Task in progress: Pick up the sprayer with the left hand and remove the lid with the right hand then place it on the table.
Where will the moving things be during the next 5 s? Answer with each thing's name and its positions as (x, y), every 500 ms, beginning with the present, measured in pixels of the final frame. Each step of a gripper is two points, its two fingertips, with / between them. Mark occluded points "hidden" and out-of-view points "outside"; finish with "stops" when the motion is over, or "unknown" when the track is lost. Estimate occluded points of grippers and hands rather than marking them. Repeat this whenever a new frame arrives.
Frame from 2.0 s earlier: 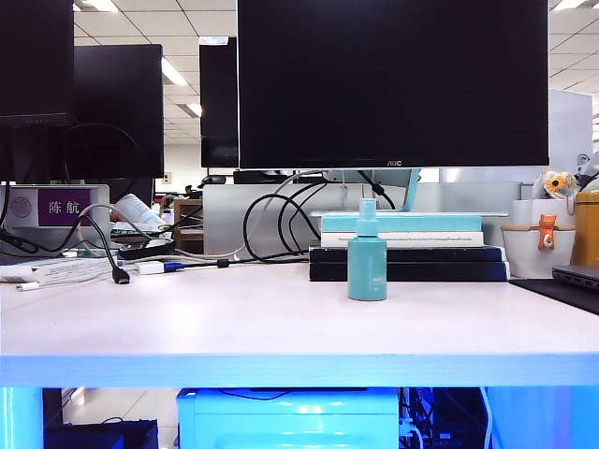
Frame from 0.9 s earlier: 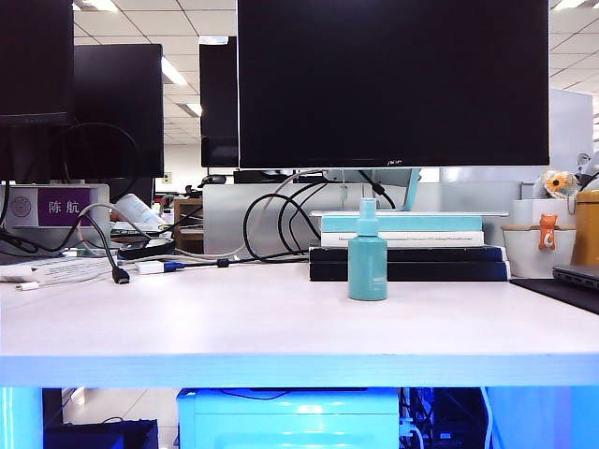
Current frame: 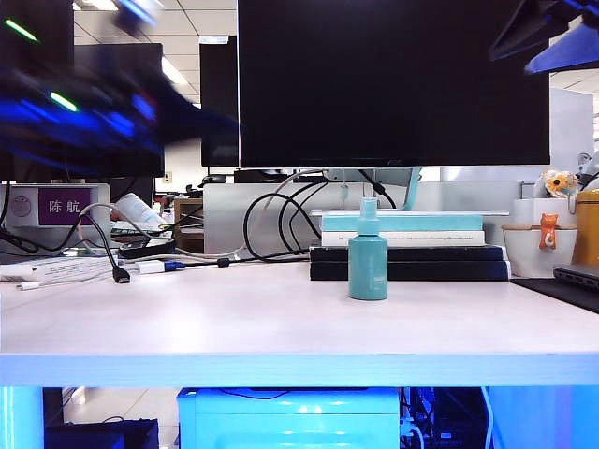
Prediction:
teal spray bottle: (367, 255) (367, 255) (367, 255) (373, 256) (375, 254) (388, 216) (416, 174) (460, 129) (464, 146) (473, 150) (471, 166)
clear plastic lid: (368, 208) (368, 208) (368, 208) (373, 208) (373, 205) (382, 164) (403, 122) (438, 74) (446, 90) (447, 97) (452, 112)
robot's left gripper: (226, 133)/(245, 131) (298, 225)/(310, 228) (358, 265)/(378, 265) (384, 267)/(411, 265) (386, 274)/(399, 272) (402, 223)/(411, 210) (457, 209)/(462, 181) (483, 152)/(482, 117) (488, 168)/(488, 131) (498, 175)/(502, 140) (489, 205)/(503, 177)
robot's right gripper: (488, 44)/(522, 64) (468, 71)/(496, 109) (467, 116)/(497, 149) (467, 116)/(496, 148) (468, 117)/(495, 147) (460, 91)/(479, 130) (435, 67)/(445, 115) (428, 75)/(438, 125) (429, 80)/(437, 119) (431, 91)/(433, 103) (435, 113)/(439, 122)

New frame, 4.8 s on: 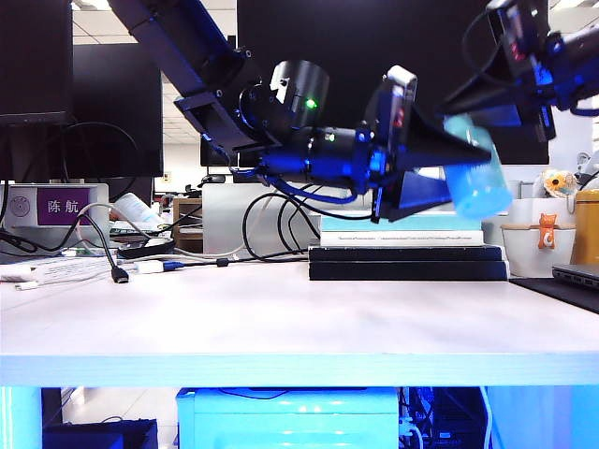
teal spray bottle: (473, 164) (466, 171) (481, 196) (452, 207) (378, 192) (291, 166) (253, 198) (240, 229) (228, 249) (220, 256) (218, 257)
clear plastic lid: (452, 109) (453, 118) (452, 96) (461, 97) (469, 130) (448, 171) (432, 224) (429, 255) (429, 278) (431, 291) (418, 289)
robot's left gripper: (491, 197)/(503, 167) (484, 209)/(500, 181) (490, 209)/(497, 176) (485, 237)/(495, 205) (404, 185)/(421, 176) (289, 191)/(302, 188) (258, 218)/(273, 219) (243, 268)/(260, 270) (233, 266)/(251, 269) (222, 268)/(244, 272) (204, 255)/(250, 264)
robot's right gripper: (433, 106)/(437, 116) (435, 114)/(441, 123) (433, 96)/(437, 104) (437, 80)/(442, 87) (454, 118)/(462, 123) (420, 168)/(429, 171) (404, 227)/(412, 230) (403, 261)/(412, 263) (400, 282)/(409, 284) (400, 289)/(408, 292) (384, 283)/(421, 292)

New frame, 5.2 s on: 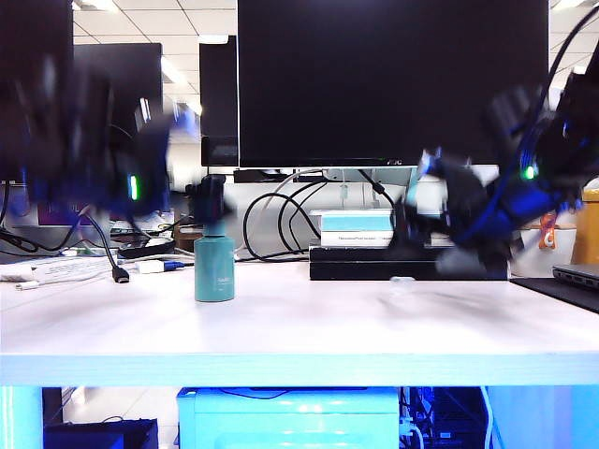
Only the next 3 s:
clear plastic lid: (402, 285) (377, 280) (365, 277) (358, 276) stops
robot's left gripper: (195, 209)/(243, 214) (152, 91)/(205, 91) outside outside outside outside outside
robot's right gripper: (373, 253)/(423, 269) (380, 129)/(429, 151) (425, 3)/(468, 30) outside outside outside outside

